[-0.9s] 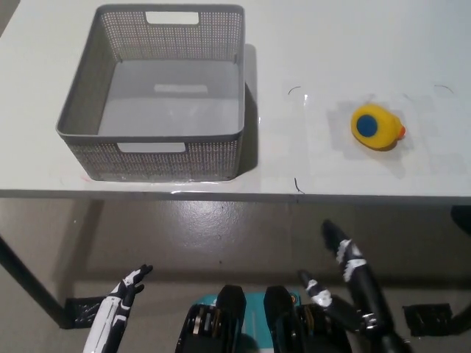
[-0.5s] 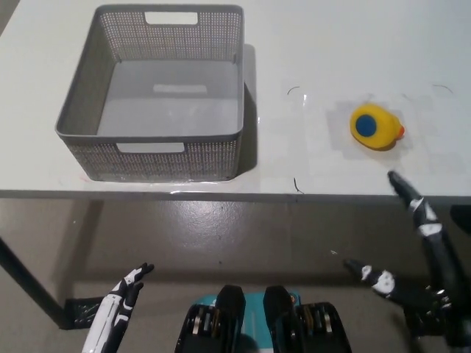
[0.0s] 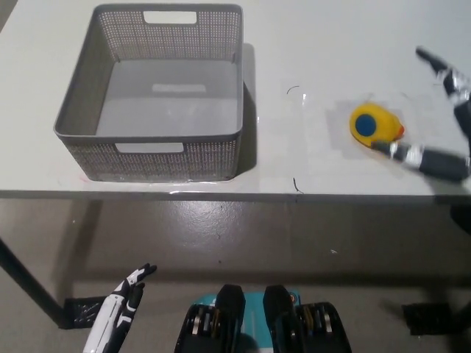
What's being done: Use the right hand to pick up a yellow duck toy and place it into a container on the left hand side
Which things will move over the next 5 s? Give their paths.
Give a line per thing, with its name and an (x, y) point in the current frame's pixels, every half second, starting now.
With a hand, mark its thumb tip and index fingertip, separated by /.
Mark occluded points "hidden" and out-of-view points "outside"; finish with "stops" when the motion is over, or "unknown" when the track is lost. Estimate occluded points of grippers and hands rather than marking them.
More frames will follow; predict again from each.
yellow rubber duck: (378, 126) (378, 126) (378, 126) (378, 126) (378, 126) (378, 126) (378, 126) (378, 126) (377, 126) (378, 123) (383, 110)
left robot hand: (143, 284)/(156, 268) (144, 285)/(158, 269) (145, 285)/(159, 268) (146, 290)/(161, 266) (146, 289)/(161, 266) (146, 286)/(162, 262) (146, 284)/(162, 261) (146, 284)/(162, 261) (146, 284)/(162, 260) (147, 280)/(163, 257) (147, 273)/(163, 250)
right robot hand: (372, 145)/(417, 50) (366, 42)/(394, 0) (372, 32)/(401, 0) (347, 49)/(369, 6) (331, 76)/(349, 34) (350, 89)/(366, 51) (361, 111)/(377, 74) (358, 134)/(374, 96) (351, 141)/(367, 102) (358, 138)/(368, 100) (363, 123)/(380, 91)

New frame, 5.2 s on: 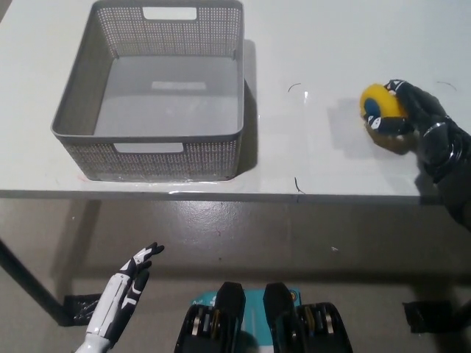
yellow rubber duck: (386, 105) (380, 33) hidden (218, 1) (158, 18) (159, 40) (171, 123) (177, 118) stops
left robot hand: (147, 271)/(163, 247) (147, 271)/(163, 248) (147, 271)/(163, 249) (149, 271)/(165, 249) (150, 271)/(167, 250) (154, 266)/(170, 243) (157, 267)/(172, 245) (159, 266)/(174, 246) (159, 266)/(173, 246) (158, 267)/(172, 247) (150, 265)/(166, 245)
right robot hand: (365, 117)/(384, 87) (361, 46)/(383, 12) (298, 0)/(316, 0) (187, 3)/(208, 0) (138, 31)/(160, 0) (130, 54)/(149, 0) (143, 74)/(163, 7) outside outside (301, 192)/(341, 107) (283, 248)/(314, 177)

